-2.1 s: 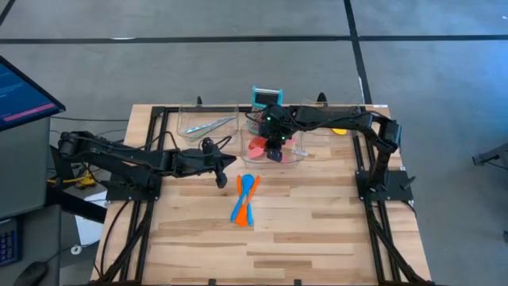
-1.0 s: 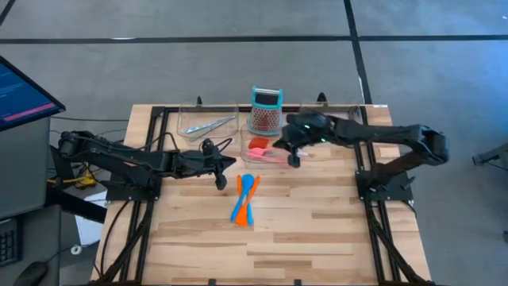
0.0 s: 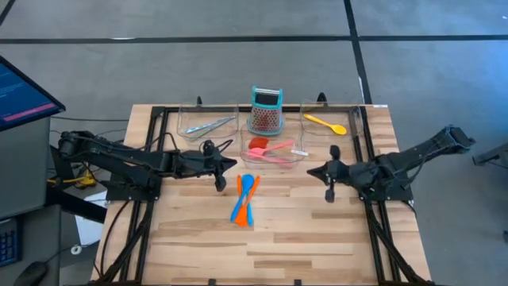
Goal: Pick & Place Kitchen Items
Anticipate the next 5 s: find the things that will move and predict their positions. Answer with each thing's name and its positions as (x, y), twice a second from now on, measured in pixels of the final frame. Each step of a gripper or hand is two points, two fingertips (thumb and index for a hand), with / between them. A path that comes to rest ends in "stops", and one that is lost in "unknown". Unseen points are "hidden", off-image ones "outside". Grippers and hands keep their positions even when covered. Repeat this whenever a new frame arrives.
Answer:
blue spoon: (242, 196) (242, 196) (242, 196) (242, 196) (242, 196) (242, 196) (242, 196) (242, 197) (241, 197) (246, 185) (259, 174)
robot's left gripper: (237, 161)/(237, 161) (246, 172)/(246, 172) (259, 190)/(259, 190) (247, 195)/(247, 195) (243, 194)/(246, 195) (240, 194)/(244, 198) (240, 195)/(245, 199) (240, 196)/(243, 199) (241, 197)/(242, 197) (245, 186)/(246, 187) (255, 169)/(255, 169)
robot's right gripper: (307, 172)/(307, 172) (317, 179)/(317, 179) (321, 175)/(321, 175) stops

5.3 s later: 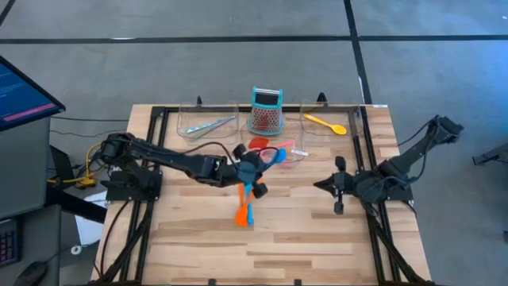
blue spoon: (267, 168) (278, 164) (286, 168) (291, 173) (292, 175) (295, 173) (306, 163) (323, 133) (326, 124) (325, 122) (324, 119)
robot's left gripper: (268, 165)/(268, 165) (280, 162)/(280, 162) (284, 165)/(284, 165) (292, 173)/(292, 173) (292, 172)/(292, 173) (293, 171)/(293, 173) (289, 164)/(290, 170) (268, 165)/(269, 170) (248, 164)/(248, 164) (230, 166)/(230, 166) (228, 168)/(228, 168)
robot's right gripper: (314, 184)/(314, 184) (299, 178)/(299, 178) (282, 184)/(284, 173) (277, 183)/(280, 169) (278, 177)/(279, 174) (279, 176)/(280, 174) (291, 167)/(292, 164) (314, 130)/(315, 128) (327, 118)/(329, 116) (323, 119)/(325, 117) (328, 126)/(329, 124)

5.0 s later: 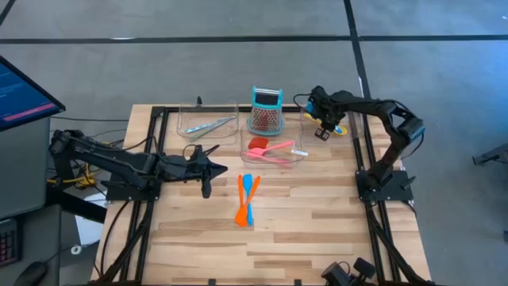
passerby's hand: outside outside outside outside outside outside (417, 26)/(408, 25) (418, 56)/(410, 60) outside outside outside
robot's left gripper: (228, 168)/(228, 168) (228, 168)/(228, 168) (228, 167)/(228, 168) (228, 167)/(228, 168) (228, 167)/(228, 167) (230, 164)/(230, 164) (247, 179)/(247, 179) (251, 186)/(252, 186) (265, 199)/(265, 199) (258, 195)/(258, 195) (255, 193)/(255, 193)
robot's right gripper: (328, 126)/(329, 124) (328, 125)/(332, 118) (324, 116)/(327, 111) (303, 138)/(303, 138) (292, 170)/(292, 170) (289, 184)/(289, 184) (290, 190)/(290, 190) stops

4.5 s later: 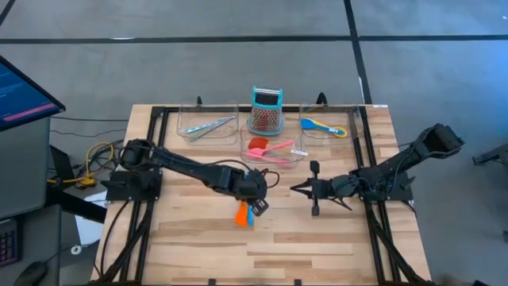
wide orange spatula: (247, 203) (247, 203) (247, 203) (247, 203) (247, 202) (246, 201) (247, 197) (248, 194) (251, 184) (262, 151) (267, 139)
robot's left gripper: (258, 195)/(258, 195) (255, 193)/(255, 193) (252, 193)/(254, 195) (251, 192)/(255, 196) (251, 194)/(255, 198) (252, 196)/(256, 199) (254, 197)/(254, 197) (256, 195)/(256, 195) (259, 180)/(259, 180) (269, 145)/(269, 145) (275, 136)/(275, 136)

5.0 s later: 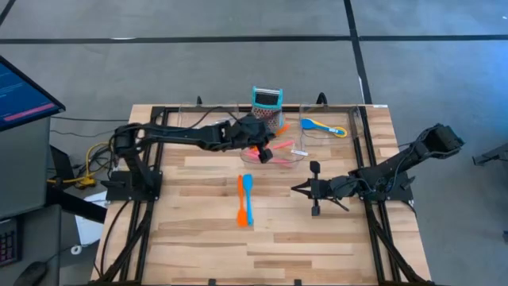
robot's left gripper: (275, 136)/(275, 136) (275, 142)/(275, 142) (275, 140)/(277, 143) (277, 140)/(278, 144) (266, 169)/(266, 169) (255, 188)/(255, 188) (244, 192)/(244, 192) (243, 201)/(243, 201) (245, 197)/(246, 197) (253, 184)/(253, 184) (254, 170)/(254, 170)

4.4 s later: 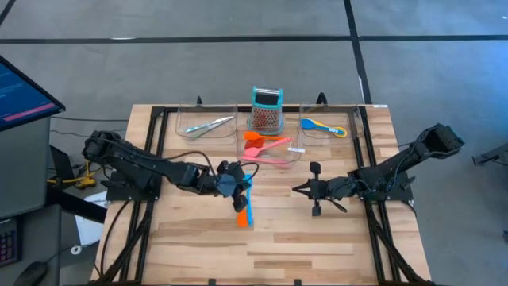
robot's left gripper: (250, 186)/(250, 186) (255, 173)/(255, 173) (257, 166)/(257, 166) (267, 160)/(267, 160) (247, 185)/(247, 185) (244, 186)/(245, 187) (239, 187)/(244, 189) (240, 188)/(247, 190) (239, 188)/(245, 190) (237, 190)/(243, 191) (233, 190)/(240, 191)

